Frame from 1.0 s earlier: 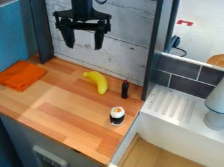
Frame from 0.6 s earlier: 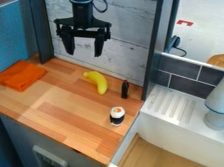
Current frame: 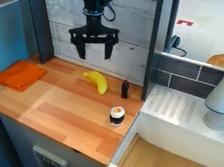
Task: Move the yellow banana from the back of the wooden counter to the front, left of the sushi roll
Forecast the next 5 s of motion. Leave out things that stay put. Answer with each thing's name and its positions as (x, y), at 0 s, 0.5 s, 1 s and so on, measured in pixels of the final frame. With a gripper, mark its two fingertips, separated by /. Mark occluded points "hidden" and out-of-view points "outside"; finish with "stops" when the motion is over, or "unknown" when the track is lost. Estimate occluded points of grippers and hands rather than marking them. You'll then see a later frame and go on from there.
yellow banana: (98, 81) (98, 81) (98, 81) (98, 81) (94, 81) (92, 78) (81, 81) (69, 100) (76, 120) (82, 125) (83, 124)
black robot gripper: (83, 59)/(107, 59) (88, 64)/(110, 63) (87, 70)/(108, 70) (86, 77)/(106, 77) (87, 81)/(102, 81) (87, 78)/(100, 78) (75, 81)/(90, 80) (61, 101)/(79, 100) (69, 122)/(86, 122) (76, 122)/(96, 123) (77, 115)/(103, 116)

